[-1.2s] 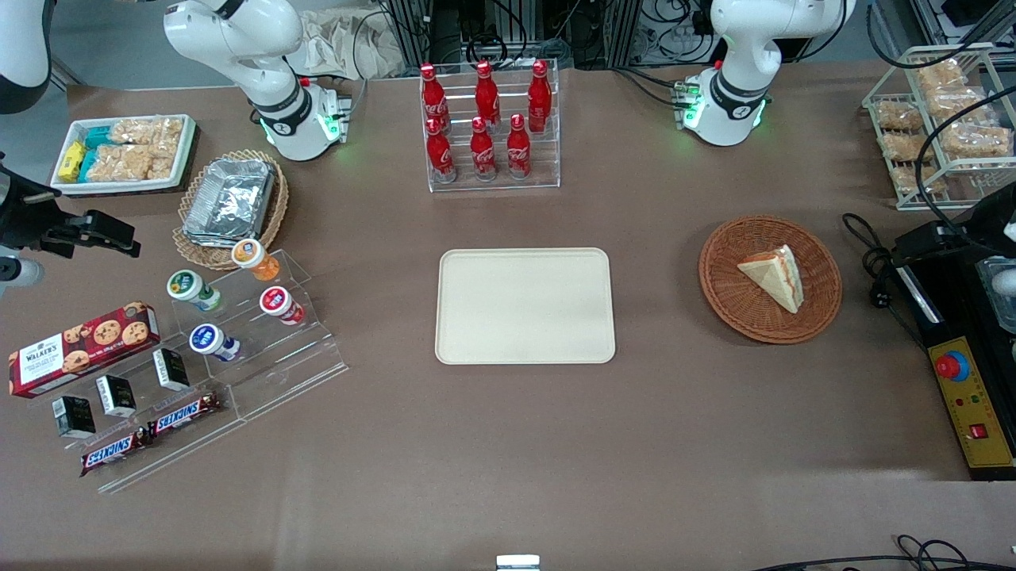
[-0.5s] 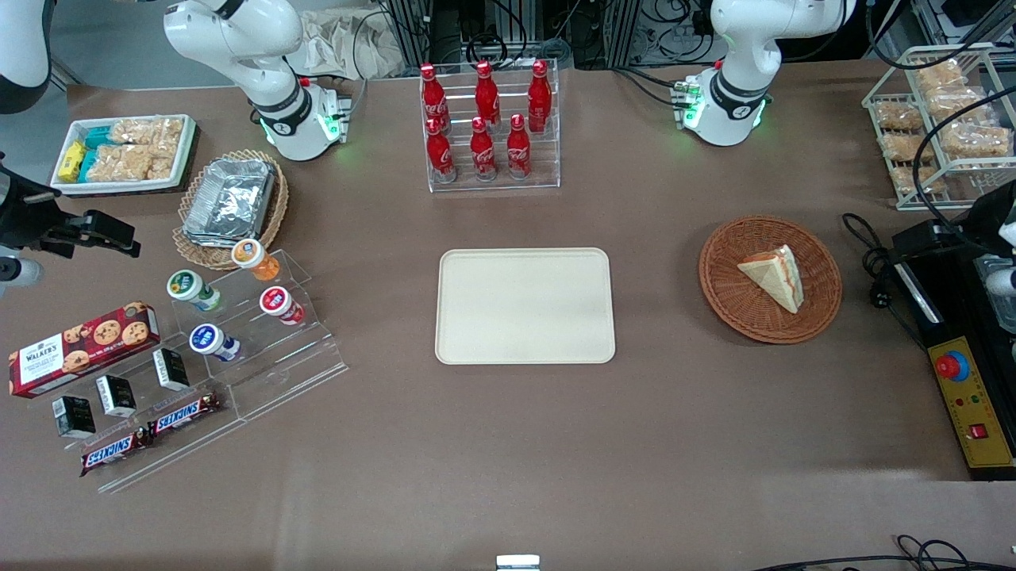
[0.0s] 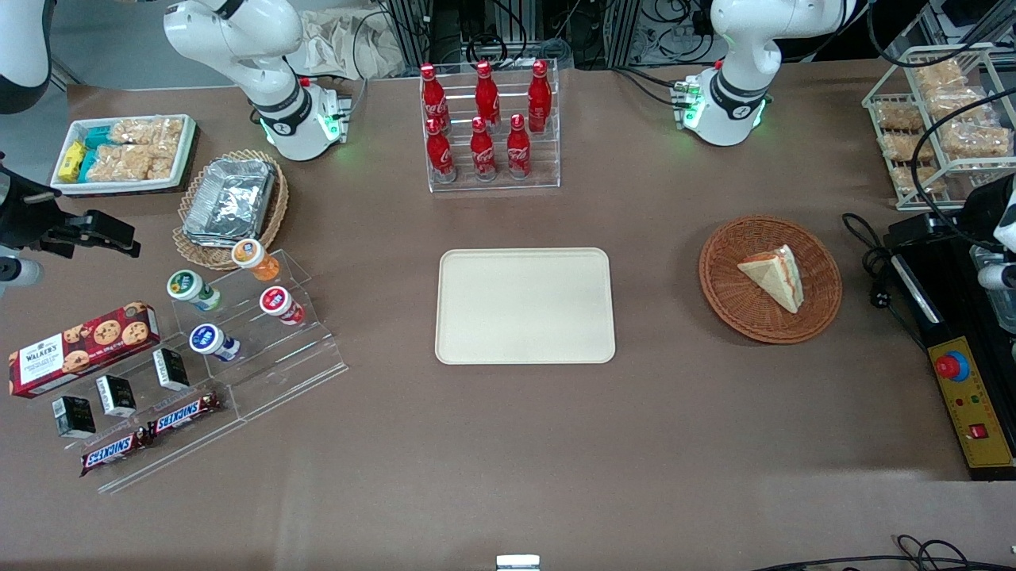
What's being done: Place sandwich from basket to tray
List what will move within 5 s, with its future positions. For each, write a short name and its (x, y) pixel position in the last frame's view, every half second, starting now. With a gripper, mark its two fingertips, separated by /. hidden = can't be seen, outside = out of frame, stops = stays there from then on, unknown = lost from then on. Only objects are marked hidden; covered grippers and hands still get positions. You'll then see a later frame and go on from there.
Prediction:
triangular sandwich: (775, 276) (775, 276) (775, 276) (775, 276) (775, 276) (774, 277) (785, 272) (808, 261) (829, 246) (748, 246) hidden
gripper: (887, 243)/(945, 237) (843, 244)/(888, 230) (815, 251)/(849, 231) (792, 268)/(817, 241) (772, 281)/(792, 253) (758, 284)/(776, 259) (764, 281)/(772, 269) (799, 255)/(810, 244) (821, 235)/(837, 225) (722, 232)/(742, 227) (619, 256)/(637, 254)

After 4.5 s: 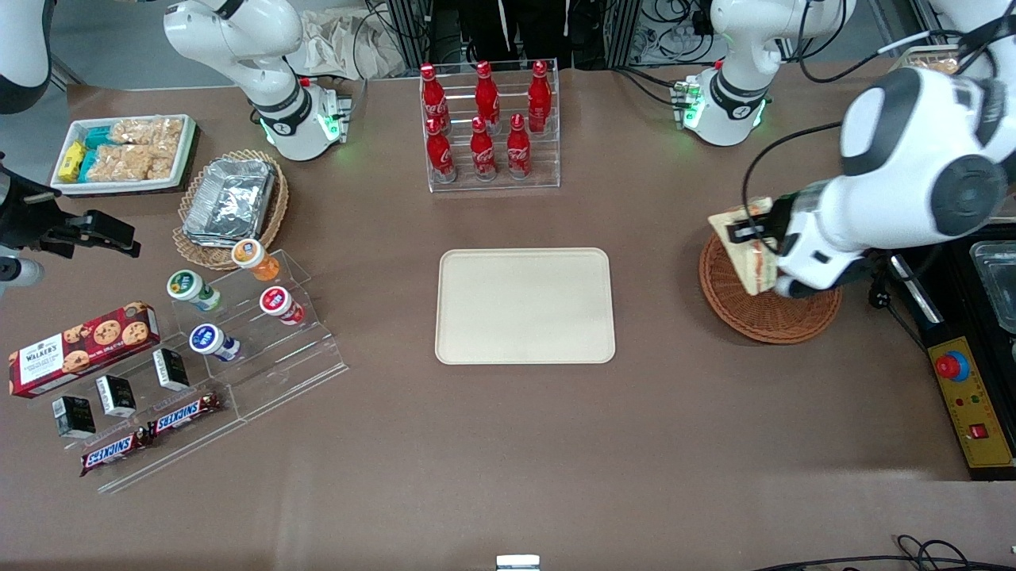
triangular sandwich: (748, 246) hidden hidden hidden hidden hidden (586, 301) stops
gripper: (732, 231)/(752, 225) (625, 254)/(643, 252) (598, 277)/(614, 276) (587, 285)/(602, 285) (578, 285)/(594, 285) (571, 288)/(609, 289) (596, 288)/(643, 286) (660, 296)/(710, 296) (766, 300)/(822, 303) (844, 285)/(904, 289) (888, 260)/(954, 267)

